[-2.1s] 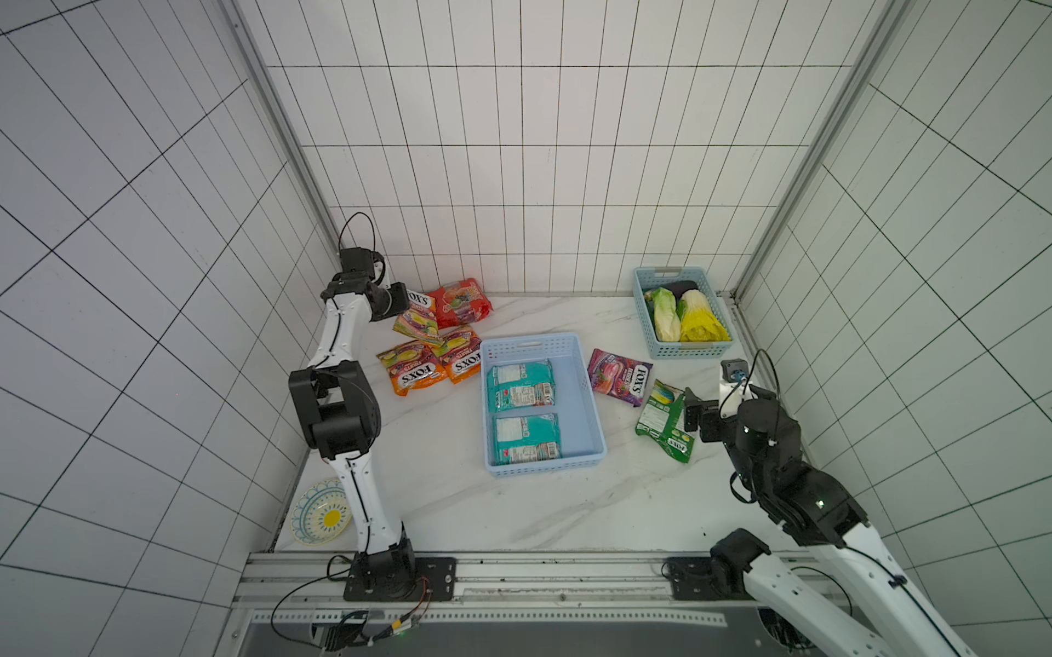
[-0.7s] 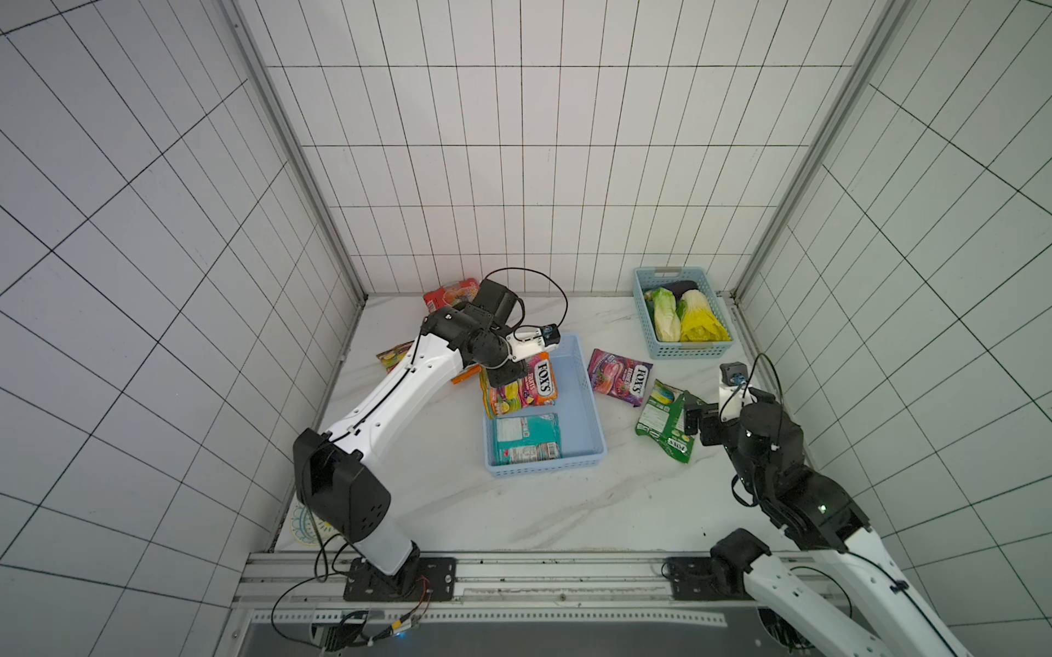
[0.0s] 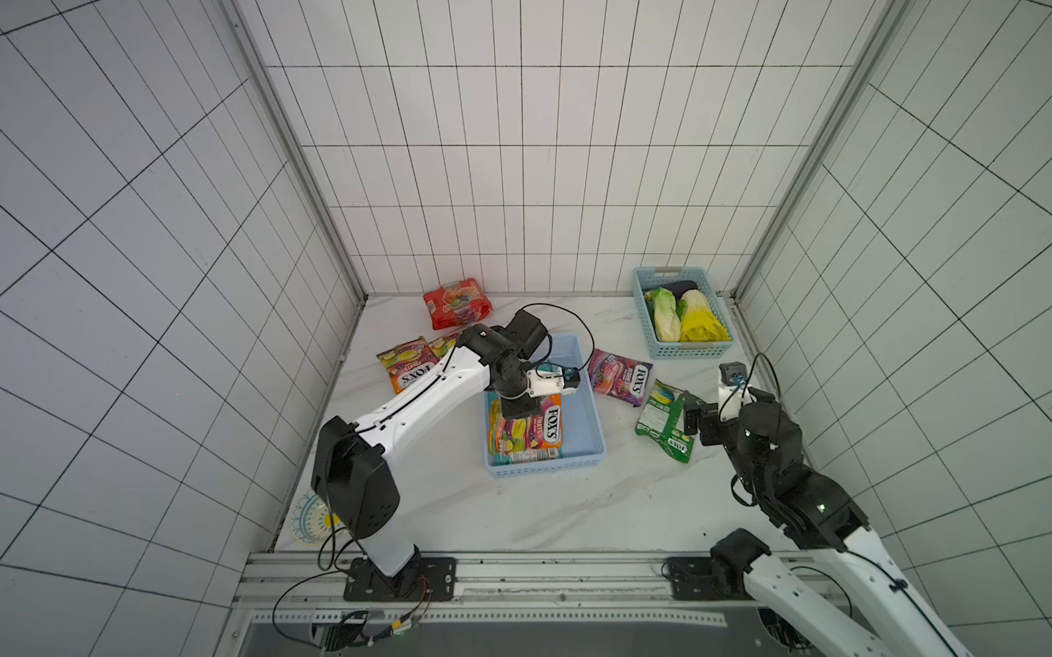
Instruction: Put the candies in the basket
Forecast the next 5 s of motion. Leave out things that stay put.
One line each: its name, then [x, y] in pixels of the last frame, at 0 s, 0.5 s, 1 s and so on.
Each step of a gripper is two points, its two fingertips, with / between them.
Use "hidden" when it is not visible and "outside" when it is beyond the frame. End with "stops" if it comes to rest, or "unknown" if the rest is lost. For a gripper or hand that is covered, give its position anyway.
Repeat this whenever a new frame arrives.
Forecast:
robot's left gripper: [534, 409]/[534, 410] [535, 431]/[535, 432] [537, 426]/[539, 443] [531, 397]/[539, 428] [491, 354]/[516, 380] [436, 353]/[475, 367] [423, 347]/[464, 356] stops
robot's right gripper: [686, 393]/[740, 387] [684, 393]/[738, 387] [684, 393]/[738, 387] [684, 393]/[737, 387] [679, 396]/[731, 388] [672, 406]/[720, 398] [664, 392]/[704, 395] [649, 392]/[675, 395] [643, 397]/[665, 401] [650, 398]/[658, 400] [661, 399]/[663, 399]

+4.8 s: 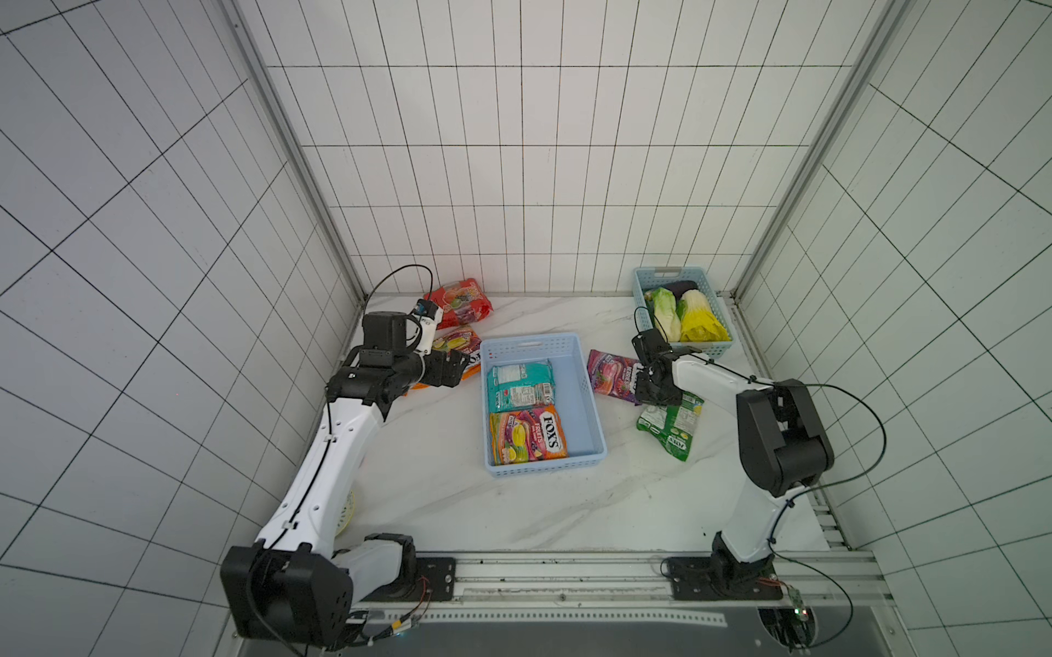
green candy bag: [671, 420] [673, 416] [664, 386] [608, 358] [563, 357] [526, 365] [518, 378] stops
robot's left gripper: [426, 350]/[465, 359] [426, 350]/[465, 358] [425, 349]/[464, 357] [427, 349]/[466, 357] [425, 349]/[465, 357] [416, 348]/[457, 353] [415, 348]/[457, 353] [415, 347]/[457, 352] [412, 345]/[454, 348] [398, 348]/[441, 346] [379, 359]/[420, 349]
robot's right gripper: [656, 399]/[657, 399] [672, 388]/[673, 388] [659, 355]/[660, 355] [597, 348]/[598, 347] [557, 364]/[557, 362] [530, 376]/[529, 375] [516, 387]/[516, 385] [507, 396]/[503, 383] [513, 392]/[511, 360] [539, 397]/[548, 351] [583, 396]/[609, 352]

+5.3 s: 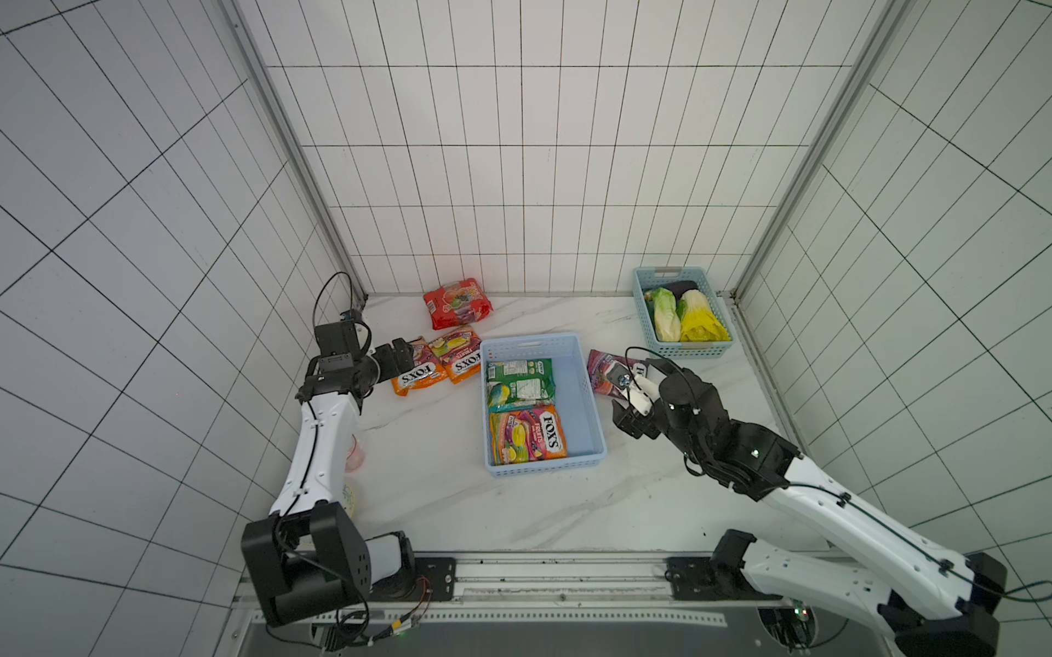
robot's left gripper: [370, 366]/[409, 351] [374, 372]/[408, 356] [379, 378]/[406, 364] [390, 376]/[401, 371] [391, 365]/[392, 365] [408, 332]/[409, 332] [398, 326]/[418, 328] [360, 369]/[388, 359] [372, 383]/[393, 373] [385, 378]/[386, 377] [386, 368]/[387, 368]
robot's right gripper: [615, 400]/[648, 362] [633, 405]/[669, 371] [643, 400]/[681, 368] [646, 399]/[683, 367] [648, 398]/[685, 366] [651, 395]/[690, 365] [651, 395]/[690, 366] [652, 395]/[690, 366] [652, 395]/[690, 366] [654, 394]/[693, 366] [663, 391]/[706, 364]

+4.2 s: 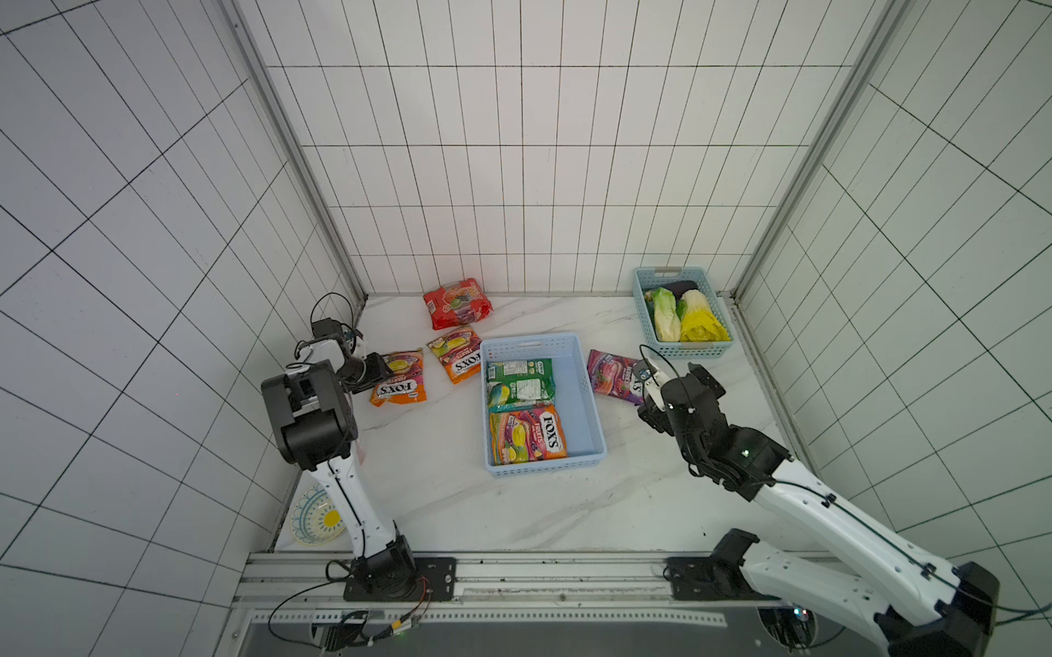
orange Fox's candy bag: [398, 378] [395, 373] [392, 368] [395, 371] [395, 378] [395, 378] [395, 378] [392, 376] [406, 376] [429, 366] [462, 354]
robot's left gripper: [376, 384]/[392, 377] [386, 377]/[387, 377] [386, 358]/[387, 358] [393, 342]/[394, 342] [393, 328]/[403, 327] [366, 351]/[394, 351] [369, 348]/[394, 352] [386, 370]/[392, 371] [402, 371]/[403, 371] [412, 358]/[413, 358] [442, 342]/[443, 342]

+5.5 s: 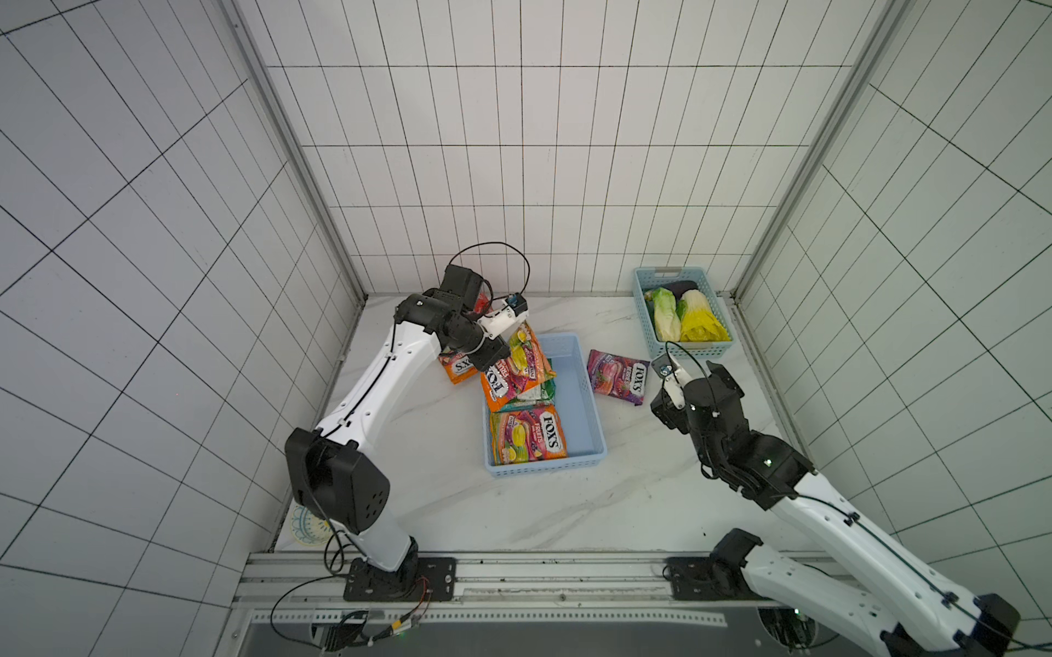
orange Fox's candy bag: [515, 366] [527, 406] [529, 424] [527, 432] stops
robot's left gripper: [505, 353]/[506, 354] [528, 394]/[528, 395] [531, 414]/[531, 415] [524, 405]/[531, 427] [495, 354]/[521, 379] [443, 360]/[482, 372] [433, 357]/[471, 363] stops
robot's right gripper: [665, 390]/[709, 364] [665, 390]/[709, 364] [665, 390]/[709, 364] [665, 389]/[709, 364] [666, 387]/[712, 366] [664, 368]/[714, 362] [674, 372]/[719, 385] [680, 381]/[716, 404] [653, 375]/[677, 394] [636, 375]/[651, 389] [641, 367]/[642, 368]

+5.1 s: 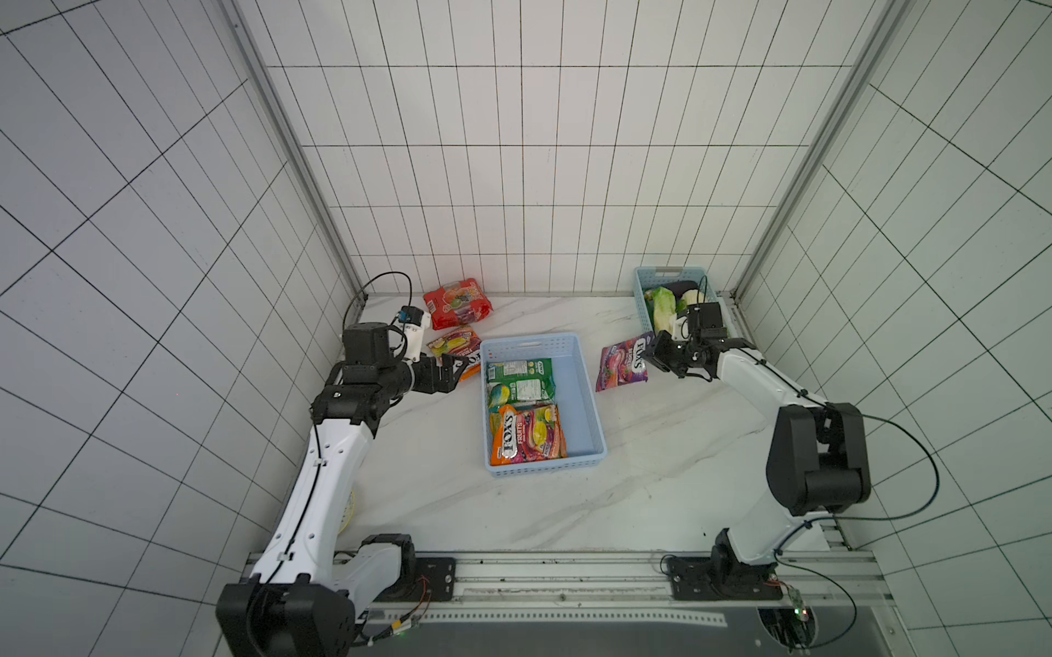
purple Fox's candy bag: [623, 361] [591, 340] [556, 326] [516, 338] [508, 357] [516, 369] stops
robot's left gripper: [426, 356]/[464, 361] [416, 355]/[456, 359] [396, 355]/[439, 352] [395, 354]/[438, 351] [396, 354]/[438, 351] [395, 354]/[437, 351] [390, 333]/[432, 328] [397, 314]/[436, 306] [410, 305]/[444, 296] [420, 311]/[449, 299] [438, 313]/[452, 303]
robot's right gripper: [641, 355]/[642, 355] [613, 316]/[614, 316] [560, 317]/[560, 318] [518, 325]/[519, 325] [504, 345]/[505, 346] [528, 352]/[532, 358] [552, 335]/[564, 344] [592, 336]/[618, 347] [634, 343]/[672, 350] [651, 376]/[694, 376] [652, 377]/[695, 376]

